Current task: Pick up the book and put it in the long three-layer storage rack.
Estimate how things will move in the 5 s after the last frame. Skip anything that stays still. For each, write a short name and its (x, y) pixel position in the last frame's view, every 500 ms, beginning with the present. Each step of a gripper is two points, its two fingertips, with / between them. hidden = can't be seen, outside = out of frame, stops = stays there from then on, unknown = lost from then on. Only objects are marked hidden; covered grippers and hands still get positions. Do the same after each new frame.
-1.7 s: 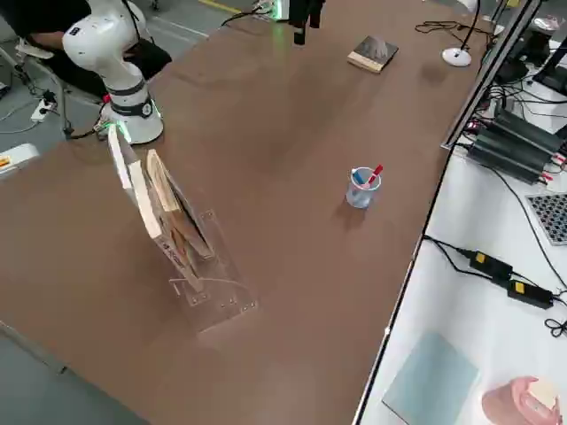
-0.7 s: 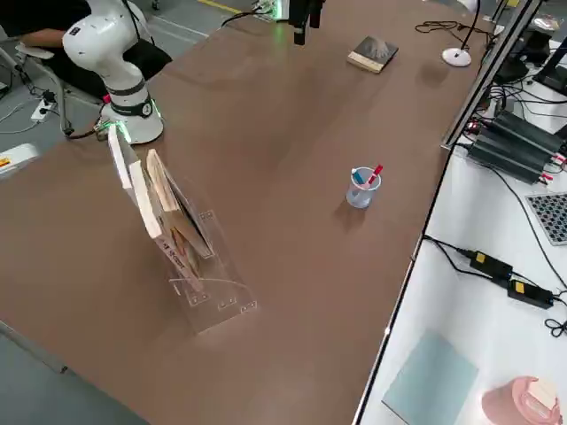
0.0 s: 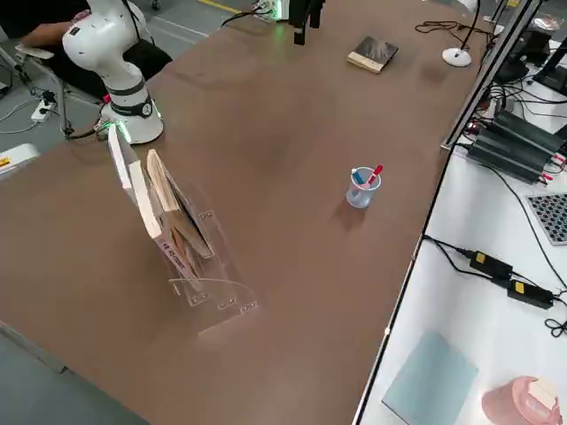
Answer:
robot's left gripper: outside outside (401, 6)/(407, 11) (396, 17)/(400, 24) (397, 20)/(400, 29) (399, 22)/(402, 32) (396, 27)/(398, 38) (395, 32)/(397, 43) (396, 35)/(396, 45) (395, 36)/(396, 47) (393, 39)/(394, 49)

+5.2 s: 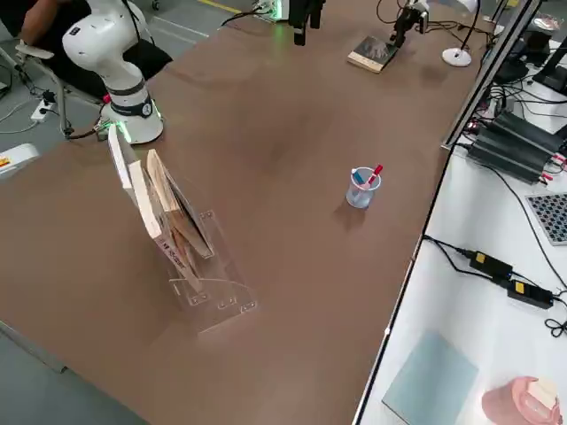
robot's left gripper: (392, 39)/(393, 50) (391, 41)/(392, 51) (390, 40)/(390, 51) (389, 40)/(389, 52) (388, 42)/(388, 52) (387, 43)/(388, 51) (388, 44)/(388, 51) (385, 47)/(385, 49) (386, 45)/(386, 45) (387, 43)/(387, 43) (390, 34)/(390, 34)

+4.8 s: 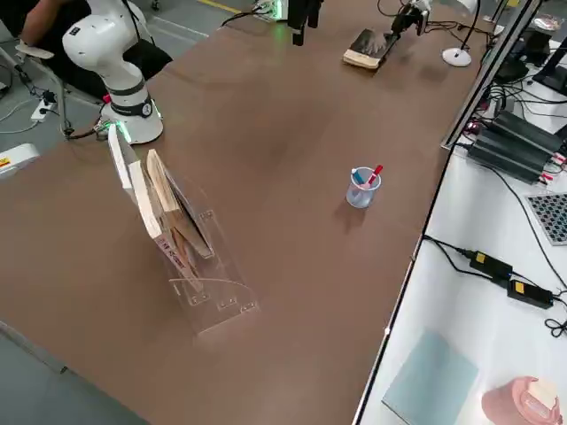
dark-covered paperback book: (369, 50) (373, 38) (376, 26) (381, 20) (383, 16) (378, 19) (373, 21) (359, 32) (342, 46) (341, 52) (339, 58)
robot's left gripper: (388, 38)/(388, 38) (392, 30)/(392, 30) (396, 20)/(396, 21) (403, 13)/(403, 13) (404, 11)/(404, 11) (398, 13)/(398, 13) (392, 17)/(391, 17) (377, 30)/(377, 30) (364, 41)/(364, 41) (357, 47)/(357, 47) (359, 48)/(359, 48)
robot's right gripper: (299, 44)/(312, 27) (300, 44)/(313, 27) (300, 44)/(314, 27) (304, 51)/(317, 34) (312, 53)/(324, 35) (326, 68)/(337, 48) (338, 89)/(349, 68) (343, 86)/(357, 60) (341, 92)/(357, 62) (335, 104)/(350, 72) (331, 111)/(347, 80)

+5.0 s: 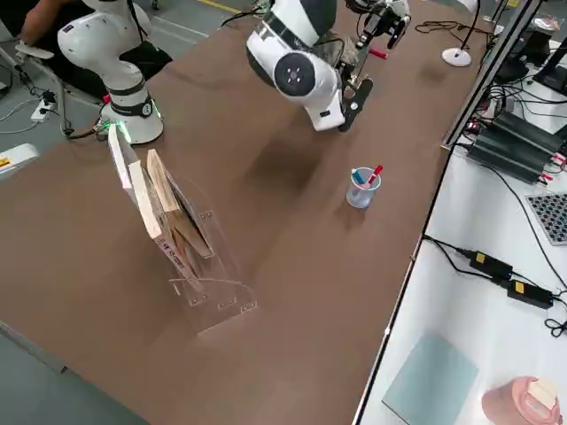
robot's left gripper: (359, 48)/(359, 48) (368, 44)/(368, 44) stops
robot's right gripper: (331, 111)/(347, 80) (327, 117)/(343, 88) (331, 113)/(347, 86) (328, 112)/(344, 88) (328, 103)/(346, 81) (330, 97)/(348, 75) (331, 88)/(349, 65) (329, 85)/(346, 62) (327, 82)/(344, 60) (327, 83)/(341, 58) (324, 81)/(338, 58)

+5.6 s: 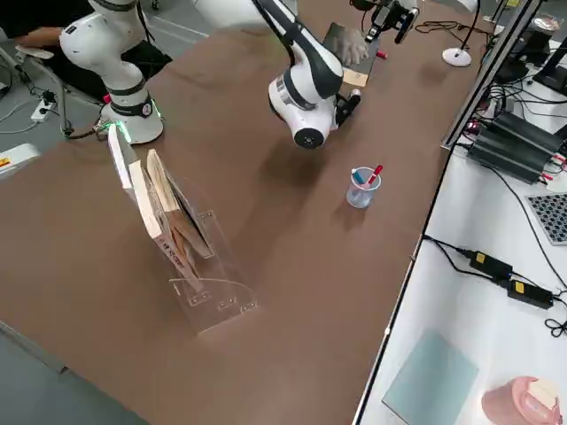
dark-covered paperback book: (347, 55) (346, 56) (346, 59) (345, 70) (336, 86) (327, 104) (312, 126) (297, 147) (281, 161) (264, 174) (242, 189)
robot's left gripper: (369, 42)/(369, 42) (369, 42)/(369, 42) (367, 43)/(367, 44) (373, 36)/(368, 46) (380, 30)/(372, 48) (376, 36)/(373, 52) (377, 37)/(377, 48) (380, 30)/(384, 38) (387, 24)/(394, 30) (388, 24)/(398, 26) (394, 21)/(402, 20)
robot's right gripper: (324, 77)/(335, 59) (328, 69)/(335, 60) (330, 62)/(333, 59) (328, 72)/(332, 69) (323, 86)/(326, 82) (311, 110)/(314, 106) (302, 126)/(306, 122) (287, 140)/(292, 138) (267, 155)/(272, 153) (251, 157)/(256, 155) (230, 169)/(236, 167)

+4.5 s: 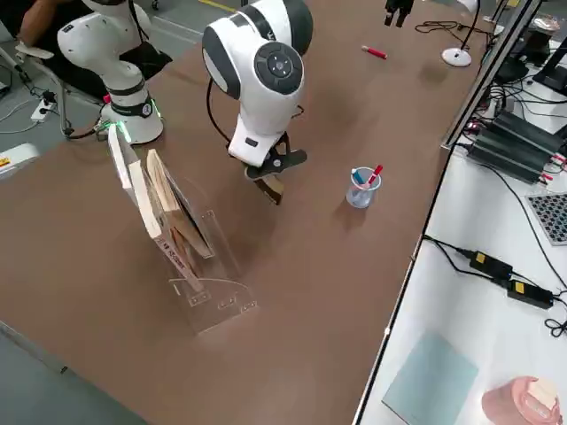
dark-covered paperback book: (264, 174) (242, 189) (229, 199) (221, 205) (214, 212) (212, 216) (210, 220) (209, 225) (211, 231) (214, 237) (216, 242)
robot's left gripper: (388, 24)/(398, 26) (394, 21)/(402, 20) (399, 6)/(407, 2) outside outside outside outside outside outside stops
robot's right gripper: (251, 157)/(256, 155) (230, 169)/(236, 167) (220, 173)/(226, 172) (213, 180)/(219, 179) (206, 190)/(212, 189) (204, 195)/(210, 194) (204, 198)/(210, 198) (203, 206)/(209, 206) (206, 215)/(212, 214) (207, 219)/(213, 218) (210, 224)/(216, 223)

